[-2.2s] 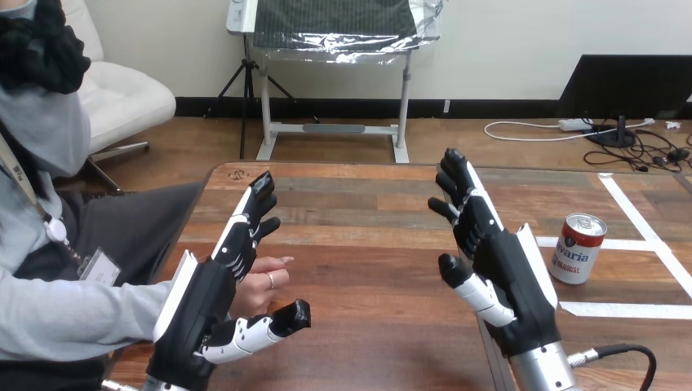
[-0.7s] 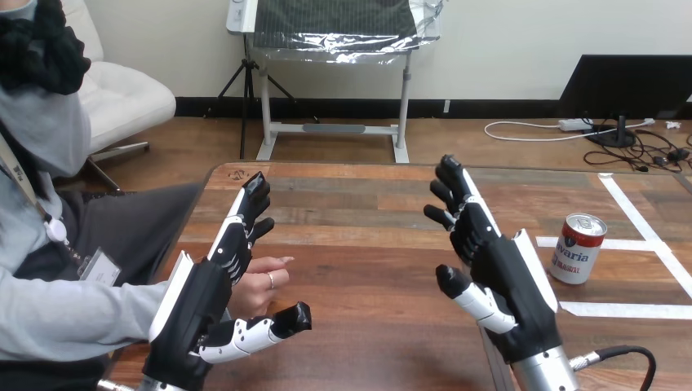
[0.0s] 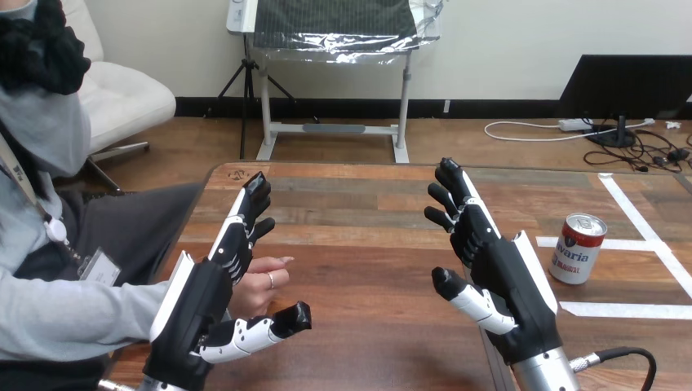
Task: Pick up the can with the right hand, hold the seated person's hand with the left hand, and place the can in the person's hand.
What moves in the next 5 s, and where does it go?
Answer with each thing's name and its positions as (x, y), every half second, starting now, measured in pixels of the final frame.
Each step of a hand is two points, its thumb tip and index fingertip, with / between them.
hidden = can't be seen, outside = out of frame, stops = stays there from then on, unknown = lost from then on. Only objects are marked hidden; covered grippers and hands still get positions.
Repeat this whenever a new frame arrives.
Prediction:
left robot hand: (307, 315)/(261, 174) (308, 315)/(261, 174) (311, 317)/(262, 173) (310, 316)/(260, 171) (309, 314)/(258, 169) (310, 312)/(258, 166) (308, 311)/(256, 164) (304, 310)/(254, 165) (300, 309)/(254, 165) (296, 308)/(253, 165) (293, 309)/(248, 163)
right robot hand: (438, 273)/(447, 161) (439, 268)/(457, 158) (470, 245)/(493, 146) (506, 218)/(545, 121) (537, 191)/(596, 92) (549, 167)/(621, 71) (558, 161)/(633, 75) (565, 168)/(642, 99) (558, 189)/(633, 136) (547, 213)/(620, 174) (547, 221)/(617, 191)

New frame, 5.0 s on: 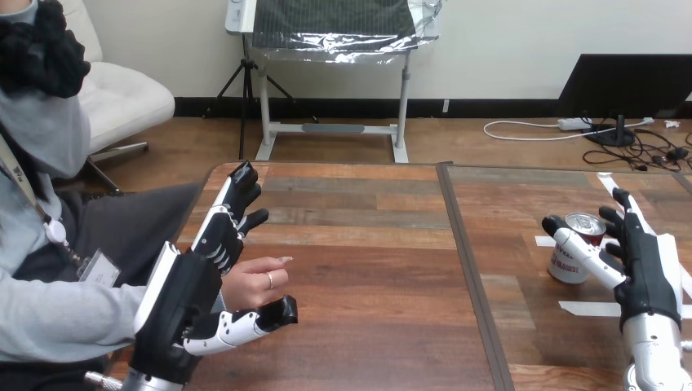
red and white can: (577, 249) (577, 249) (577, 249) (577, 249) (577, 249) (577, 249) (576, 249) (570, 250) (563, 251) (556, 253) (554, 253)
left robot hand: (293, 309)/(248, 163) (291, 309)/(247, 162) (289, 309)/(246, 160) (287, 312)/(245, 163) (283, 316)/(244, 165) (281, 317)/(245, 164) (279, 317)/(246, 163) (277, 320)/(247, 164) (274, 323)/(247, 165) stops
right robot hand: (547, 221)/(617, 191) (544, 231)/(615, 202) (541, 240)/(613, 213) (542, 245)/(614, 219) (543, 244)/(613, 222) (542, 245)/(611, 224) (542, 247)/(608, 225) (543, 251)/(601, 231) (545, 256)/(592, 238) (546, 259)/(584, 245) (545, 259)/(582, 248)

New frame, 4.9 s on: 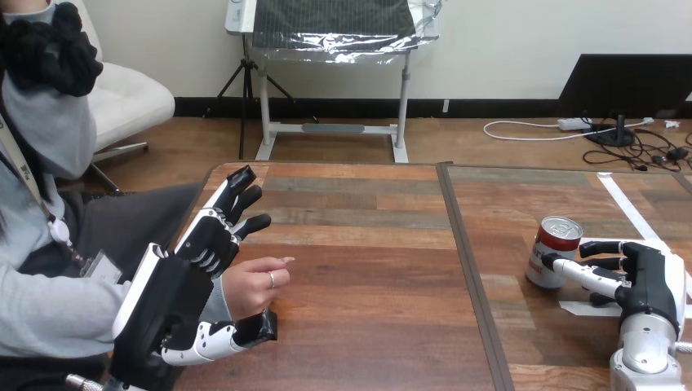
right robot hand: (545, 259)/(582, 248) (545, 259)/(582, 248) (547, 259)/(583, 248) (548, 258)/(584, 246) (547, 258)/(583, 244) (545, 257)/(583, 242) (542, 255)/(590, 235) (536, 253)/(599, 226) (533, 245)/(612, 217) (531, 234)/(610, 212) (523, 231)/(601, 210)
human hand on the left: outside outside outside outside outside outside outside outside (37, 19)/(30, 4) (208, 43)/(215, 66) (237, 112)/(243, 127)

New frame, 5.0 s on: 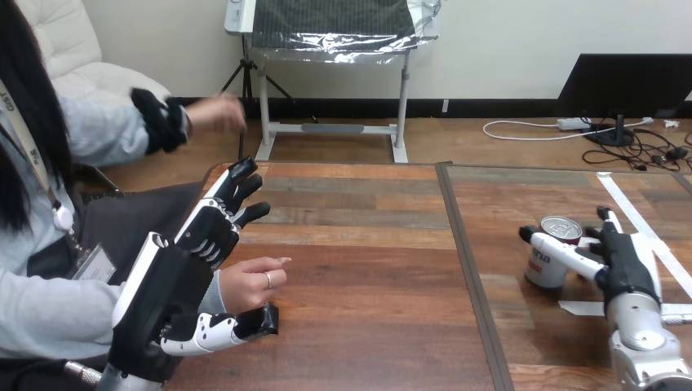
red and white can: (554, 253) (540, 254) (535, 254) (531, 255) (526, 256) (521, 263) (515, 269) (511, 273) (509, 272) (504, 271) (501, 270)
right robot hand: (523, 231)/(601, 210) (509, 226)/(587, 203) (502, 224)/(580, 200) (495, 223)/(572, 196) (490, 222)/(566, 194) (489, 223)/(563, 196) (488, 225)/(561, 198) (485, 226)/(550, 197) (477, 227)/(533, 193) (470, 224)/(529, 191) (465, 214)/(536, 185)
human hand on the left: (237, 112)/(243, 127) (238, 159)/(248, 164) outside outside outside outside outside outside outside outside outside

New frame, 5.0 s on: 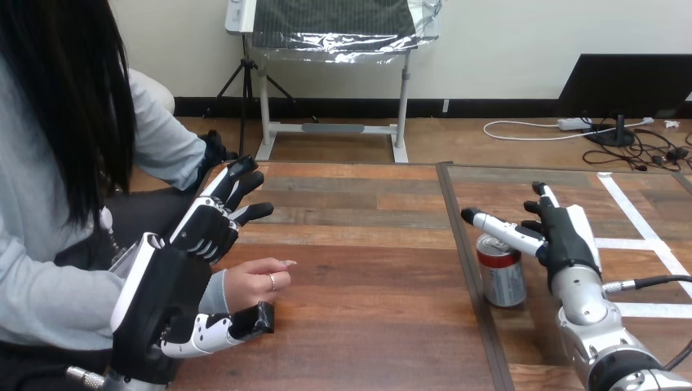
red and white can: (501, 270) (513, 272) (516, 272) (516, 272) (516, 273) (519, 275) stops
left robot hand: (270, 318)/(251, 159) (270, 316)/(250, 158) (270, 316)/(250, 158) (265, 318)/(249, 159) (261, 320)/(247, 160) stops
right robot hand: (465, 214)/(536, 185) (469, 205)/(534, 187) (469, 207)/(532, 190) (473, 212)/(535, 194) (478, 216)/(540, 199) (484, 215)/(546, 199) (489, 216)/(551, 200) (488, 220)/(556, 199) stops

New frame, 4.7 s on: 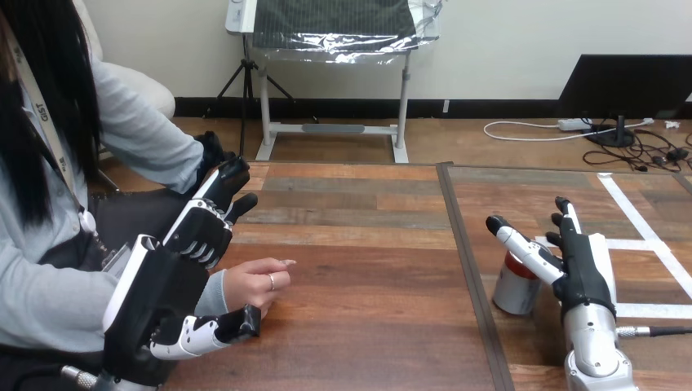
right robot hand: (491, 221)/(560, 200) (487, 224)/(555, 199) (484, 226)/(552, 201) (482, 229)/(549, 204) (480, 232)/(547, 207) (479, 234)/(545, 208) (478, 238)/(543, 210) (476, 243)/(545, 211) (474, 249)/(546, 213) (473, 255)/(547, 215) (473, 260)/(545, 217)

